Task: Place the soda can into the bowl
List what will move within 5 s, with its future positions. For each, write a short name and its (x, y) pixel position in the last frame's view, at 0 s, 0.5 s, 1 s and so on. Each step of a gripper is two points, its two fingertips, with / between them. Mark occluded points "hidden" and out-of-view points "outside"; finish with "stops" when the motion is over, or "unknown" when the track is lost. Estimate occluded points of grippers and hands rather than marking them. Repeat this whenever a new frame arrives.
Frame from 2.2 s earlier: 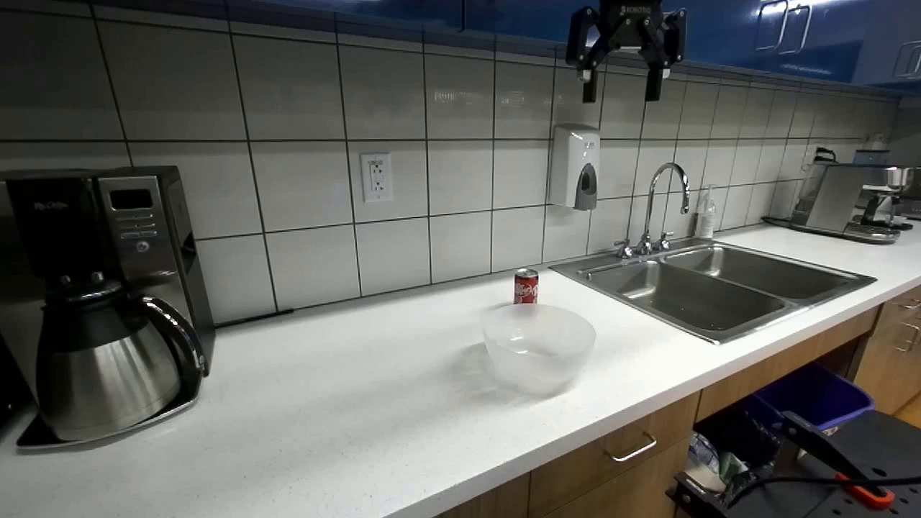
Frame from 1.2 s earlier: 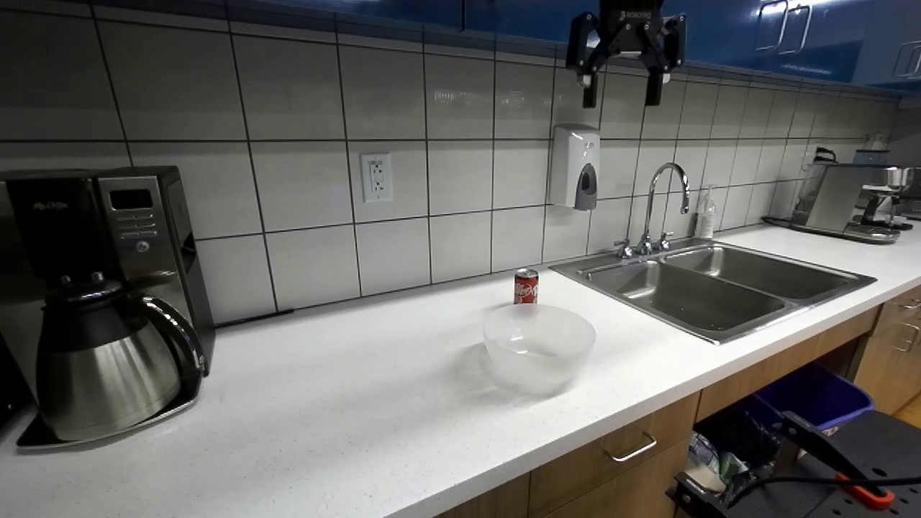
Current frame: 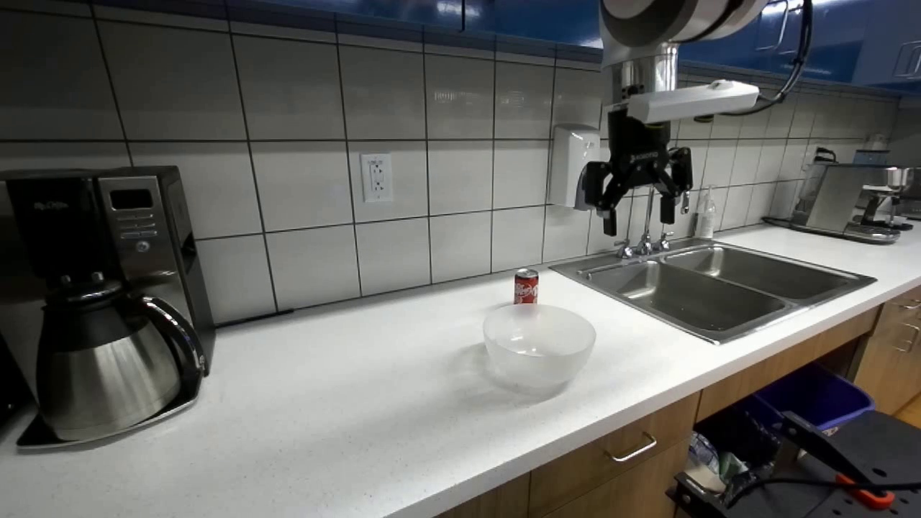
gripper: (663, 224)/(613, 235) (653, 256)/(606, 265) (631, 269)/(590, 277) (610, 272)/(571, 278) (588, 268)/(551, 272) (568, 260)/(532, 263) (558, 268)/(523, 270) (547, 271)/(513, 274) (545, 278)/(512, 281) stops

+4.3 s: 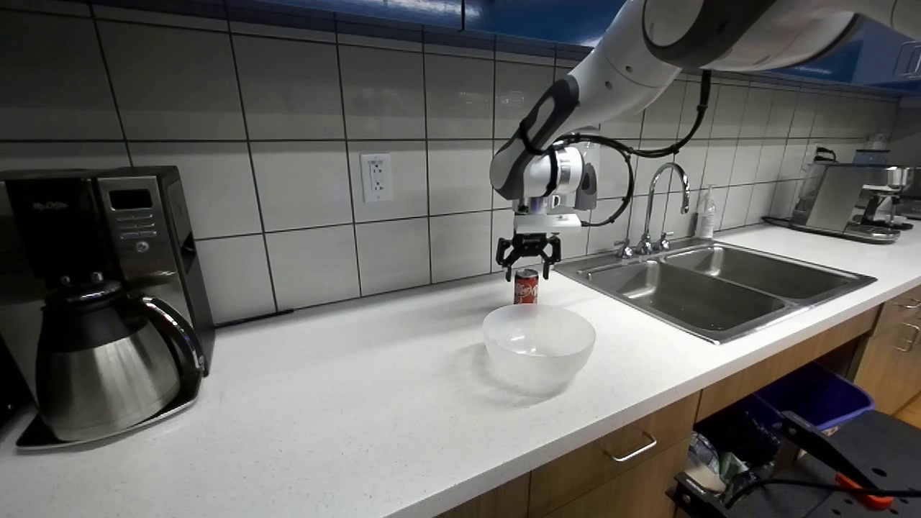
red soda can: (527, 291) (527, 291) (526, 291) (526, 290) (542, 284) (558, 278) (571, 273) (571, 273) (570, 272) (567, 276) (553, 297)
gripper: (545, 279)/(511, 282) (545, 279)/(511, 282) (539, 282)/(516, 284) (537, 281)/(515, 283) (553, 282)/(530, 285) (571, 270)/(547, 272) (588, 261)/(563, 263) (602, 254)/(575, 257) (594, 253)/(567, 256) (581, 260)/(554, 264) (567, 279)/(540, 285)

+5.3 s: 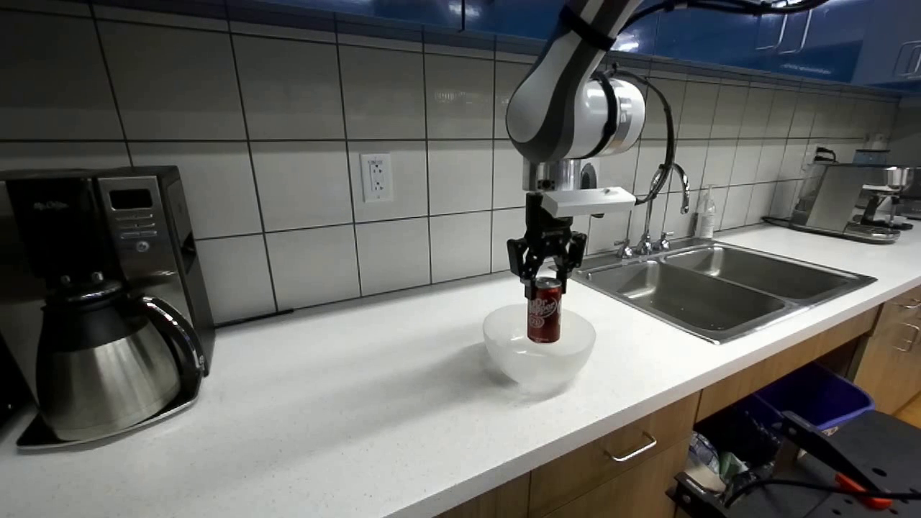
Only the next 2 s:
red soda can: (544, 311) (546, 332) (546, 349) stops
gripper: (558, 292)/(532, 299) (560, 315)/(535, 323) (564, 319)/(534, 330) (570, 304)/(533, 316) (591, 268)/(551, 279)

